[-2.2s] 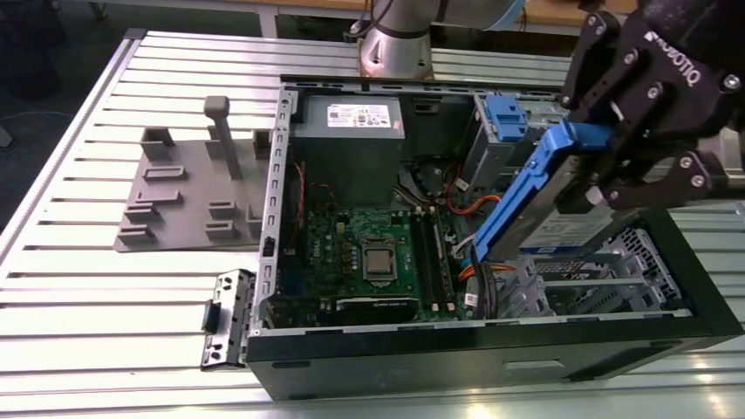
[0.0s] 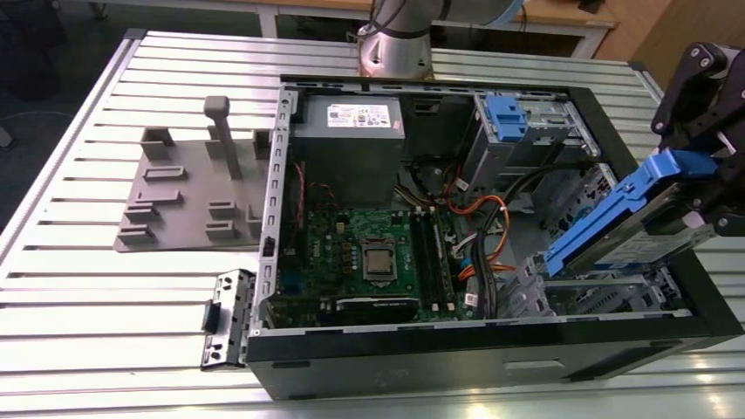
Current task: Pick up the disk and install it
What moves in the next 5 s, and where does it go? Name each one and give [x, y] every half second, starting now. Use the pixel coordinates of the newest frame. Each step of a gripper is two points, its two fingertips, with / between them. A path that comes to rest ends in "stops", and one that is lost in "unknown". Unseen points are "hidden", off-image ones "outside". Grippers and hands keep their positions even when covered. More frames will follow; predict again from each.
hard disk in blue caddy: [655, 216] [659, 217] [663, 218] [662, 218] [661, 218] [660, 219] [654, 221] [649, 222] [644, 221] [640, 224] [634, 229]
gripper: [642, 194]/[659, 225] [645, 196]/[661, 226] [650, 196]/[666, 226] [651, 196]/[667, 226] [650, 196]/[666, 227] [647, 198]/[663, 228] [642, 201]/[657, 231] [637, 202]/[651, 232] [632, 202]/[645, 231] [627, 205]/[641, 234] [623, 209]/[635, 238]

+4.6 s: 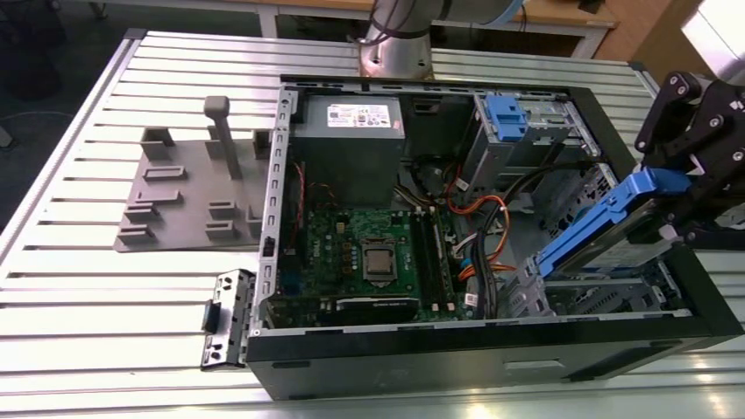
hard disk in blue caddy: [639, 225] [633, 230] [627, 234] [622, 239] [617, 243] [611, 247] [609, 249] [606, 251] [603, 252] stops
gripper: [627, 205]/[640, 235] [622, 210]/[634, 239] [615, 216]/[628, 244] [610, 222]/[621, 250] [604, 227]/[616, 254] [599, 232]/[610, 259] [596, 234]/[607, 262] stops

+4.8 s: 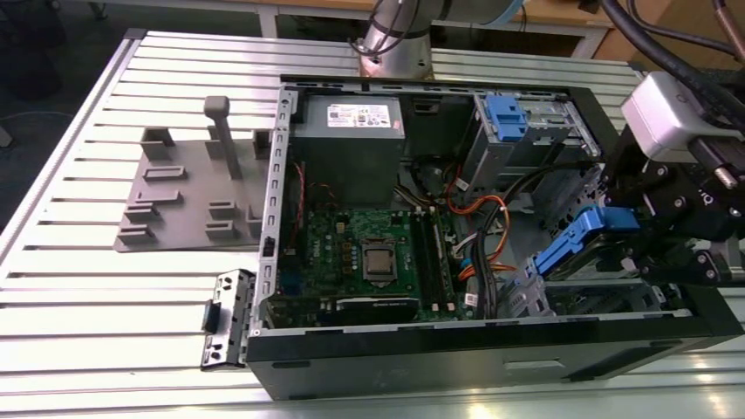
hard disk in blue caddy: [602, 253] [595, 258] [590, 261] [590, 261] [580, 271] [563, 287] stops
gripper: [595, 231]/[608, 266] [601, 225]/[615, 261] [601, 225]/[615, 260] [604, 221]/[619, 257] [610, 216]/[625, 252] [616, 210]/[632, 246] [616, 209]/[632, 246] [618, 216]/[626, 235] [622, 224]/[622, 226] stops

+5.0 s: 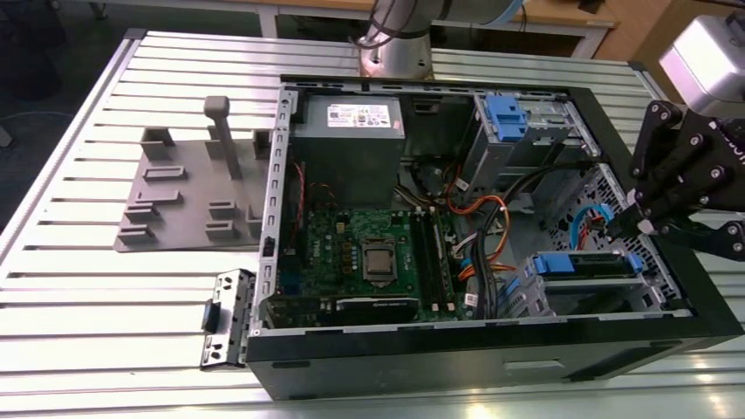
gripper: [622, 230]/[622, 230] [628, 234]/[628, 235] [635, 237]/[635, 237] [645, 238]/[645, 238] [654, 238]/[654, 238] [654, 238]/[654, 238] [654, 238]/[654, 238] [652, 235]/[656, 242] [648, 224]/[661, 252] [646, 220]/[660, 251] [641, 214]/[655, 245]

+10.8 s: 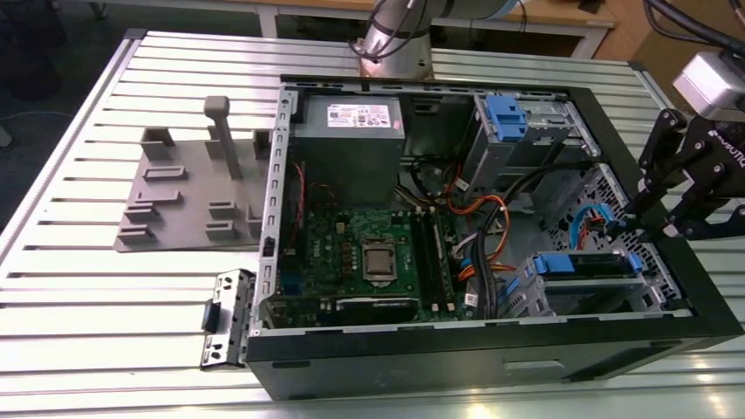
gripper: [635, 211]/[650, 237] [633, 211]/[649, 237] [629, 213]/[644, 239] [628, 216]/[643, 241] [628, 216]/[643, 241] [632, 224]/[637, 233] [633, 226]/[636, 232] [633, 226]/[636, 232] [633, 234]/[636, 240] [628, 239]/[631, 245] [626, 242]/[629, 249]

